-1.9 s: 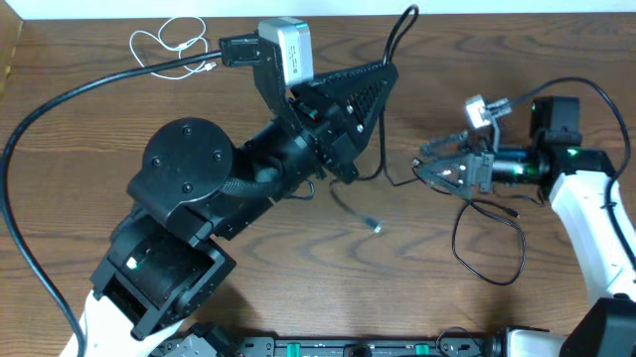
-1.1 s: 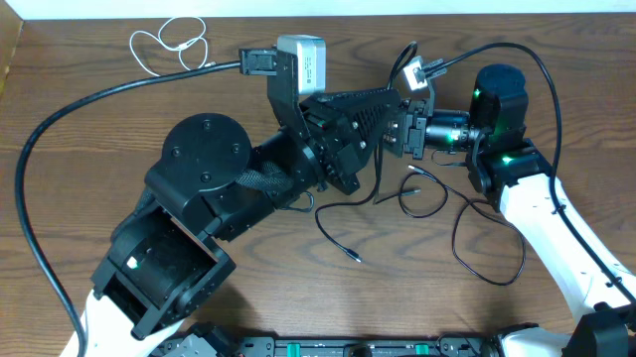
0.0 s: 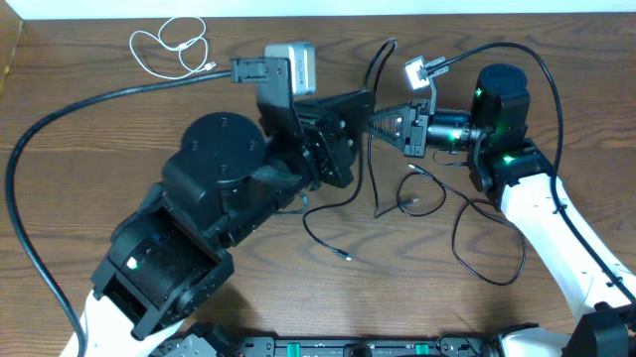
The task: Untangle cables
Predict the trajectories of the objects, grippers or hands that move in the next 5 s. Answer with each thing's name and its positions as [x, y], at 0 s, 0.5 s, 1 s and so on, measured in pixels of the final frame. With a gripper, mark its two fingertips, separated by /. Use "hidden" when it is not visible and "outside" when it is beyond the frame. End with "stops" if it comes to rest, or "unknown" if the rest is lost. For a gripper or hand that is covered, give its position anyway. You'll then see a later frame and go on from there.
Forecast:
thick black cable: [364, 164] [365, 165] [366, 167] [364, 174] [362, 177] [359, 175] [324, 134] [292, 116] [262, 105] [217, 117] [181, 127]
robot's left gripper: [362, 97]/[367, 97] [286, 116]/[323, 111] [306, 107]/[360, 121] [335, 115]/[384, 133] [353, 115]/[371, 122] [361, 117]/[363, 118] [325, 67]/[327, 67] [290, 4]/[292, 4] outside [129, 50]/[130, 49] [45, 73]/[47, 72]
robot's right gripper: [362, 121]/[362, 121] [370, 118]/[370, 118] [366, 126]/[366, 126] [356, 133]/[356, 133] [356, 133]/[356, 133] [356, 134]/[356, 134] [362, 141]/[373, 138] [387, 164]/[415, 174] [372, 177]/[405, 180] [374, 177]/[409, 179] [375, 179]/[411, 182]

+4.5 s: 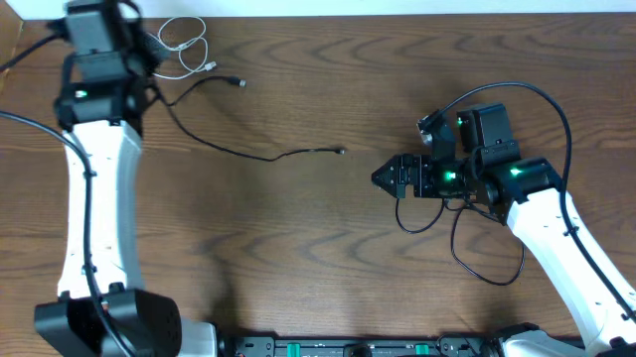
thick black cable: [217, 117] [181, 127] [146, 138] [122, 146] [119, 149] [119, 149] [122, 149] [130, 152] [137, 154] [142, 152] [136, 149]
robot's left gripper: [129, 50]/[130, 49] [45, 73]/[47, 72] outside/[3, 57] [50, 137]/[81, 110] [82, 122]/[113, 101] [98, 116]/[109, 109] [93, 94]/[95, 93] [149, 130]/[150, 128] [164, 168]/[187, 133] [144, 197]/[168, 162] [142, 188]/[156, 168]
robot's right gripper: [374, 177]/[409, 179] [375, 179]/[411, 182] [377, 184]/[414, 187] [378, 183]/[415, 187] [369, 197]/[407, 198] [360, 207]/[400, 204] stops

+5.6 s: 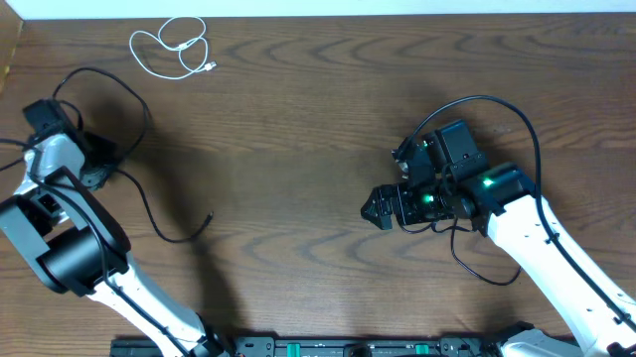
thick black cable: [121, 145] [121, 139] [119, 137] [119, 137] [119, 137] [114, 125] [115, 123] [118, 120] [121, 116] [123, 113] [124, 111]
robot's left gripper: [108, 166]/[109, 164] [111, 137]/[111, 131] [30, 150]/[45, 109] [119, 215]/[137, 184] [148, 206]/[163, 186] [151, 171]/[152, 169] [152, 141]/[153, 137] [145, 176]/[145, 174] [159, 177]/[159, 176] [180, 144]/[180, 142] [167, 150]/[167, 149]

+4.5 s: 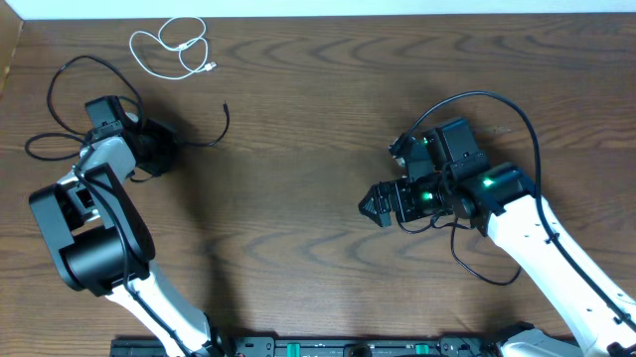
thin black USB cable: [461, 224] [461, 224] [461, 224] [461, 224] [461, 224] [460, 224] [459, 223] [452, 215] [424, 180] [419, 173] [419, 173]
robot's left gripper: [180, 144]/[180, 142] [167, 150]/[167, 149] [200, 158]/[218, 127] [272, 190]/[309, 176] [224, 203]/[264, 180] stops
robot's right gripper: [361, 207]/[400, 198] [362, 208]/[402, 199] [394, 191]/[439, 197] [465, 205]/[512, 231] [507, 229]/[543, 268] [504, 227]/[529, 262] [481, 248]/[510, 275] [477, 252]/[498, 275] [413, 212]/[430, 226] [444, 181]/[480, 195] [461, 199]/[488, 210]

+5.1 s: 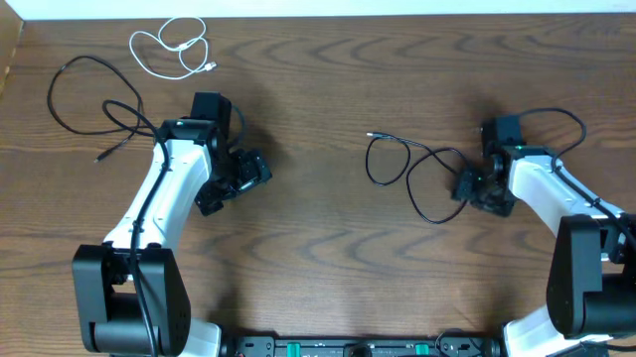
thin black USB cable: [419, 173] [411, 163] [391, 166] [367, 177] [345, 187] [323, 196] [308, 198] stops
robot's left gripper: [223, 203]/[263, 180] [223, 203]/[263, 180] [223, 203]/[263, 180] [243, 200]/[277, 169] [276, 185]/[296, 147] [301, 178]/[302, 128] [303, 167]/[302, 134] [303, 160]/[302, 141] stops
robot's right gripper: [456, 194]/[484, 205] [448, 193]/[448, 193] [410, 151]/[410, 151] [377, 97]/[377, 97] [380, 130]/[380, 130] [339, 151]/[339, 151] [302, 168]/[302, 168] [299, 171]/[299, 171] [302, 168]/[302, 168] stops

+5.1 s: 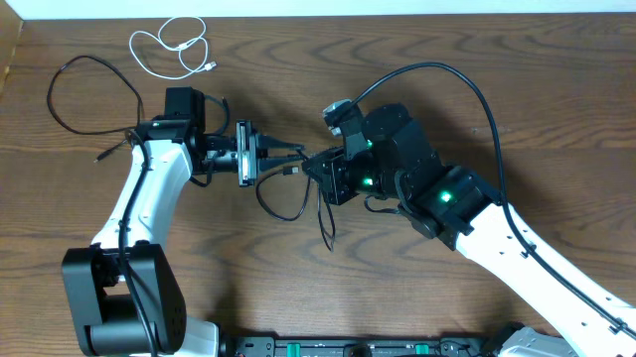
thin black USB cable: [303, 198] [308, 199] [229, 196] [149, 193] [97, 214] [45, 234] [44, 239] [65, 241] [72, 247] [83, 243] [87, 242]
robot's left gripper: [302, 153]/[302, 148] [301, 152]/[301, 150] [253, 139]/[253, 137] [104, 158]/[104, 156] outside outside [19, 202]/[20, 200] [64, 196]/[64, 194] [66, 227]/[79, 197] [46, 218]/[62, 186] [43, 242]/[59, 215]
robot's right gripper: [306, 165]/[306, 165] [303, 176]/[327, 168] [397, 163]/[441, 171] [402, 170]/[447, 176] [397, 171]/[442, 175] stops

